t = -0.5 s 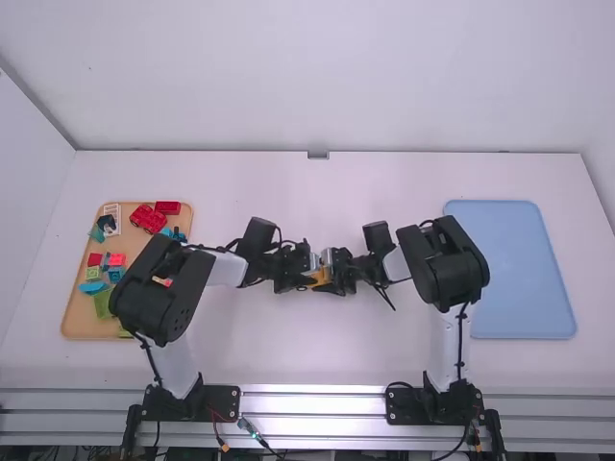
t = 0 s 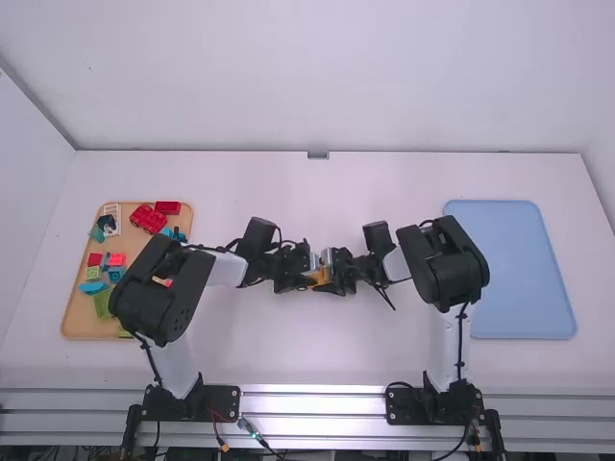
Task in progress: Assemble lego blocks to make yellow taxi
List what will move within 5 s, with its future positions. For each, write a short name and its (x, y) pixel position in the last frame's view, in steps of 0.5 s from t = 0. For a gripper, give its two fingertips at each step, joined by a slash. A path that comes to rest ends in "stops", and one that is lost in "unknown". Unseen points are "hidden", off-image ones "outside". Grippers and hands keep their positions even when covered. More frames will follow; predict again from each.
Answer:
yellow toy taxi: (320, 278) (317, 270) (315, 263) (374, 234) (480, 236) (497, 262) (497, 274) hidden hidden hidden (497, 274)
robot's left gripper: (315, 267)/(316, 283) (306, 252)/(310, 288) (264, 213)/(281, 249) (252, 203)/(273, 236) (231, 196)/(262, 221) (229, 196)/(261, 220) (219, 195)/(255, 211) (194, 175)/(239, 191) (184, 214)/(221, 219) (196, 271)/(216, 272) (198, 268)/(205, 268)
robot's right gripper: (313, 287)/(312, 266) (313, 287)/(311, 265) (312, 282)/(312, 261) (368, 239)/(379, 222) (478, 233)/(502, 228) (481, 257)/(518, 262) (467, 241)/(509, 243) (421, 211)/(467, 193) (429, 210)/(470, 196) (433, 244)/(457, 241) (432, 270)/(439, 270)

